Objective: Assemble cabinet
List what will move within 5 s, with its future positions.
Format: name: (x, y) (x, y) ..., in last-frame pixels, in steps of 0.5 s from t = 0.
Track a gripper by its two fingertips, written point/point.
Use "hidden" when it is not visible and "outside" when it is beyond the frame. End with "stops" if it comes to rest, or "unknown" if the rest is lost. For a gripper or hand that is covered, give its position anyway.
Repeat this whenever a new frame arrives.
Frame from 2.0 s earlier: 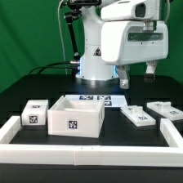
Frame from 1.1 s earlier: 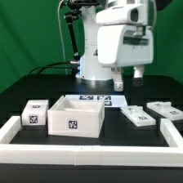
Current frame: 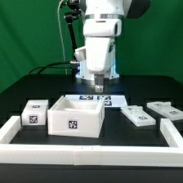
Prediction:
white cabinet body: (77, 117) (77, 117) (77, 117) (77, 117) (77, 117) (76, 116) (75, 115) (80, 122) (87, 127) (101, 130) (126, 133)
gripper: (101, 91)/(106, 85) (92, 92)/(98, 87) (92, 99)/(97, 92) (92, 108)/(98, 99) (93, 110)/(98, 103) (95, 107)/(96, 106) (95, 107)/(95, 106) (95, 110)/(96, 110) (101, 114)/(101, 113) (116, 117)/(116, 117) (137, 122)/(137, 121)

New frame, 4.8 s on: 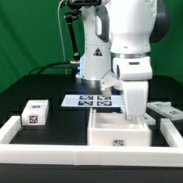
white cabinet body: (118, 133) (139, 134) (142, 134) stops
gripper: (130, 121)/(130, 120) (147, 121)/(147, 121) (150, 121)/(150, 120) (152, 127)/(146, 114) (150, 109)/(143, 98) (166, 105)/(156, 96) (165, 108)/(155, 99) (176, 107)/(159, 100) (172, 108)/(156, 100) (177, 112)/(160, 104) (171, 110)/(163, 107)

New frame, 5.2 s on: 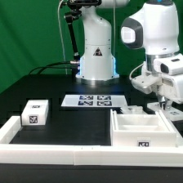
white cabinet door with handle: (168, 111) (162, 109) (147, 100) (142, 97) (139, 102) (139, 102) (139, 101) (141, 101) (143, 102) stops
gripper: (169, 110)/(164, 108) (166, 109)/(165, 108) (144, 97)/(144, 97) (141, 93)/(140, 92) (138, 101)/(137, 100) (138, 101)/(138, 100) (138, 98)/(138, 97) (140, 98)/(139, 97) (141, 100)/(141, 99) stops

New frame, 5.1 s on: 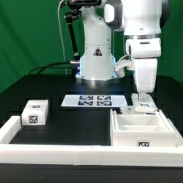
white cabinet door with handle: (144, 103) (146, 103) (147, 103) (146, 103) (146, 103) (146, 105) (147, 107) (149, 110) (150, 112) (152, 117) (153, 119)
gripper: (142, 101)/(142, 100) (143, 100)/(143, 100) (145, 100)/(145, 99) (144, 100)/(144, 99) (144, 100)/(144, 99) (144, 101)/(144, 100) (146, 105)/(145, 104) (145, 105)/(145, 104) (148, 110)/(147, 109) (149, 114)/(149, 113) (150, 116)/(150, 115)

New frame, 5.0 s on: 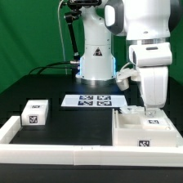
white cabinet door with handle: (153, 119) (154, 122) stops
gripper: (150, 116)/(150, 115) (152, 120)/(151, 119) (152, 121)/(150, 117) (160, 114)/(153, 105) (157, 107)/(150, 99) (160, 105)/(147, 98) (165, 104)/(148, 97) (159, 104)/(138, 97) (155, 105)/(135, 97) (148, 106)/(129, 99) (147, 114)/(129, 105)

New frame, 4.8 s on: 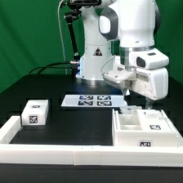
white cabinet door with handle: (137, 116) (137, 116) (135, 115) (134, 115) (130, 111) (124, 103) (122, 102) (120, 103) stops
gripper: (147, 110)/(129, 102) (147, 116)/(130, 107) (139, 114)/(133, 111) (136, 113)/(135, 112) (133, 110)/(132, 109) (125, 100)/(124, 99) (126, 100)/(125, 99) (120, 101)/(120, 101) (122, 100)/(121, 99) stops

